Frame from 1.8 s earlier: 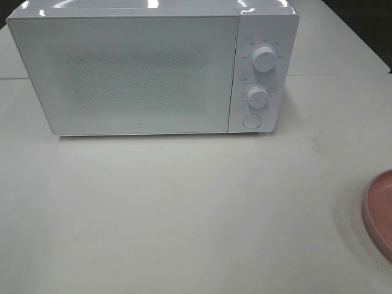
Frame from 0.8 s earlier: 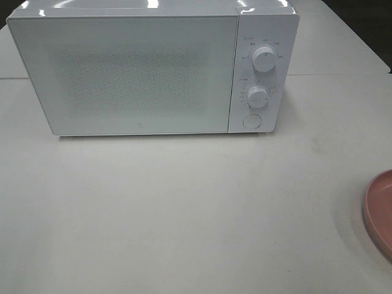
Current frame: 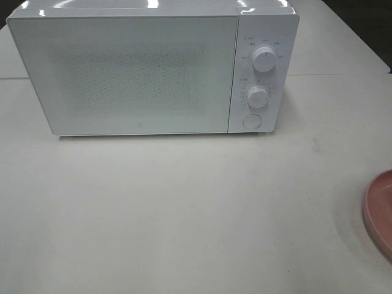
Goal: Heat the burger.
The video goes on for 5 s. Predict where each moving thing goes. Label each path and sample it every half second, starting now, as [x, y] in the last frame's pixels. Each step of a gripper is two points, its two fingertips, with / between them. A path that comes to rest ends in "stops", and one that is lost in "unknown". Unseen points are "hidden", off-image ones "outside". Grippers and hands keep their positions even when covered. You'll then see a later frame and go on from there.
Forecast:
black robot gripper: outside outside outside [388, 107]/[391, 103] [339, 121]/[345, 118] [314, 124]/[320, 121] [289, 126]/[295, 125] [280, 127]/[285, 126] [285, 123]/[291, 121] [290, 127]/[293, 128] [291, 137]/[292, 144]

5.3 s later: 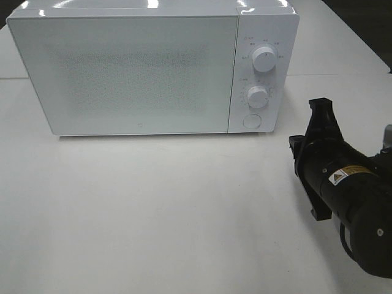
white microwave door: [131, 75] [131, 75] [131, 75] [131, 75] [131, 75] [131, 75] [119, 98] [91, 127] [71, 140] [59, 146] [59, 146]
black robot gripper: [292, 138]/[293, 145] [271, 130]/[272, 136] [254, 124]/[255, 129] [253, 122]/[254, 127] [251, 121]/[252, 126] [250, 119]/[250, 124] [249, 118]/[250, 123] [250, 116]/[250, 121] [249, 123]/[250, 127] [247, 135]/[249, 140] [287, 162]/[294, 163]

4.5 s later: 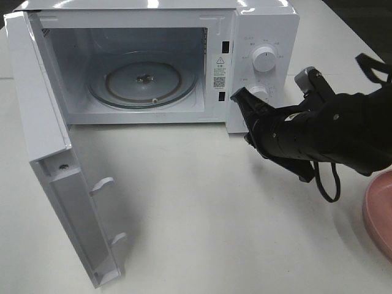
black robot gripper: [247, 135]/[249, 140] [287, 162]/[294, 163] [327, 190]/[340, 187] [367, 217]/[385, 211] [366, 220]/[389, 207] [362, 225]/[391, 207] [353, 233]/[391, 212] [353, 235]/[387, 217] [364, 231]/[379, 221] [375, 232]/[382, 226] [387, 239]/[391, 233]

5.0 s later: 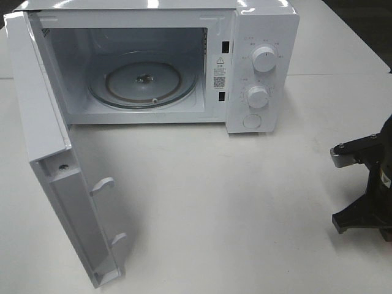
pink plate: hidden hidden hidden [391, 190] [383, 187] [340, 180] [297, 173] [269, 168] [253, 162] [239, 158] [226, 155]
burger: hidden hidden hidden hidden [391, 154] [335, 145] [280, 137] [251, 135] [232, 131] [218, 129] [205, 128]
black robot gripper: [387, 239]/[391, 233] [390, 231]/[391, 226] [391, 224]/[391, 218] [391, 214]/[391, 206] [374, 211]/[376, 201] [346, 191]/[347, 179] [318, 171]/[319, 158] [298, 163]/[298, 150] [282, 155]/[282, 142] [274, 146]/[273, 133] [267, 135]/[265, 123]

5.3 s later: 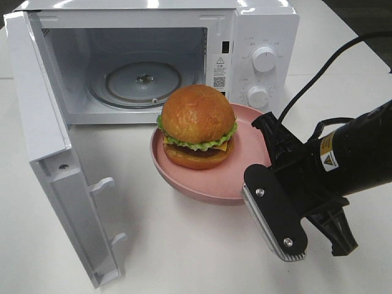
pink plate: [217, 153] [203, 139] [187, 123] [169, 108] [154, 99] [149, 89] [153, 80] [149, 75] [142, 71] [142, 73] [142, 75]
burger: [197, 127] [185, 112] [169, 97] [149, 86] [136, 76] [133, 66] [138, 56] [135, 51] [129, 49] [129, 52] [130, 55]
black robot gripper: [263, 129]/[260, 118] [248, 115]/[245, 103] [228, 100]/[224, 88] [201, 86]/[198, 75] [181, 75]/[179, 65] [171, 67]/[169, 57] [168, 61]/[167, 52] [162, 59]/[161, 51] [156, 59]/[154, 50] [155, 63]/[154, 54] [155, 66]/[154, 57]

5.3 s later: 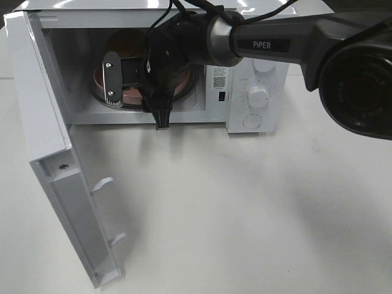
black robot gripper: [154, 69]/[154, 59] [155, 83]/[158, 50] [156, 97]/[162, 42] [159, 110]/[170, 35] [168, 121]/[187, 32] [183, 126]/[214, 29] [206, 134]/[256, 32] [255, 159]/[323, 60] [311, 170]/[373, 80] [351, 183]/[391, 92] outside

